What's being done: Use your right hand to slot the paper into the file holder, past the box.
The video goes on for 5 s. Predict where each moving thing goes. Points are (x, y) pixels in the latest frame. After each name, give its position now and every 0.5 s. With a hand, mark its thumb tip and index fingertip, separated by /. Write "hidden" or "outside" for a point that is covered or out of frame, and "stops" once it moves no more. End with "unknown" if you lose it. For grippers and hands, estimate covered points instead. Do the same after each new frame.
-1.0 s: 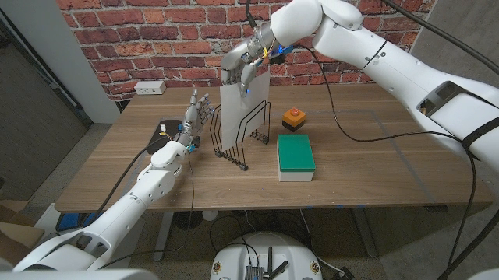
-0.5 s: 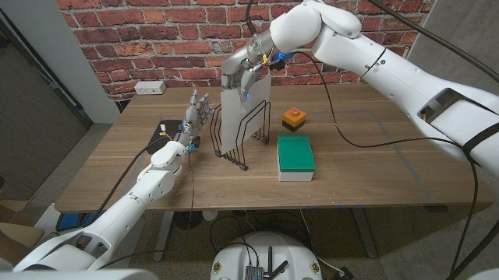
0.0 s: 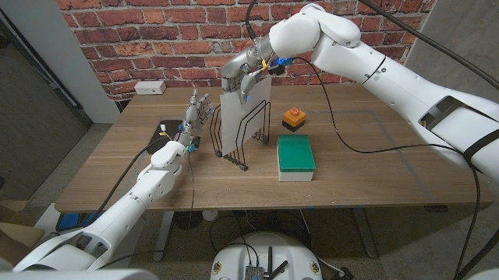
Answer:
white sheet of paper: (246, 114) (245, 119) (245, 123) stops
right robot hand: (243, 103)/(231, 99) (243, 104)/(230, 102) (242, 106)/(229, 105) (243, 107)/(228, 104) (246, 107)/(227, 99) (248, 107)/(226, 95) (250, 105)/(231, 89) (252, 101)/(238, 83) (254, 98)/(244, 77) (263, 94)/(259, 74) (273, 90)/(276, 72)

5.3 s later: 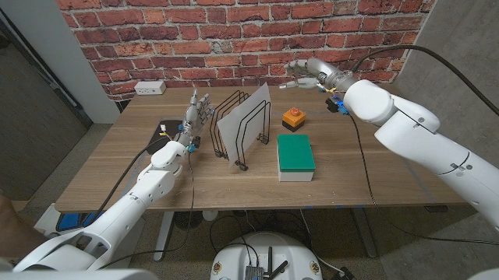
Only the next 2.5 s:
right robot hand: (280, 87)/(286, 71) (290, 84)/(297, 72) (300, 83)/(307, 75) (309, 83)/(314, 82) (320, 86)/(321, 91) (328, 89)/(324, 95)

